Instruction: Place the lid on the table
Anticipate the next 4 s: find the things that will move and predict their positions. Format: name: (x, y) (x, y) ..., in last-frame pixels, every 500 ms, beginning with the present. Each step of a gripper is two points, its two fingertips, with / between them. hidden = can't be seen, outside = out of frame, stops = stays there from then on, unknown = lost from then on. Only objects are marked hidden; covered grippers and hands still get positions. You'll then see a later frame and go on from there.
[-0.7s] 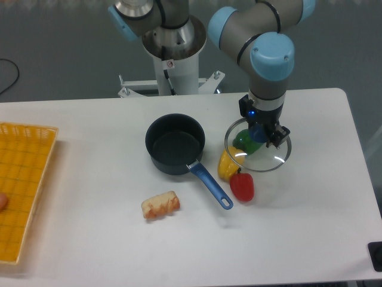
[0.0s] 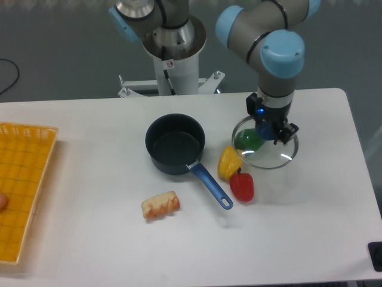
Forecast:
glass lid with blue knob: (265, 142) (278, 147) (289, 156) (295, 165) (299, 171) (301, 176) (298, 177) stops
gripper: (275, 142)/(259, 128) (291, 144)/(275, 131) (299, 158)/(283, 144) (306, 167)/(290, 154) (313, 174)/(297, 161) (312, 177)/(296, 163) (309, 178)/(294, 164) (308, 178)/(292, 164) (312, 181)/(289, 160)

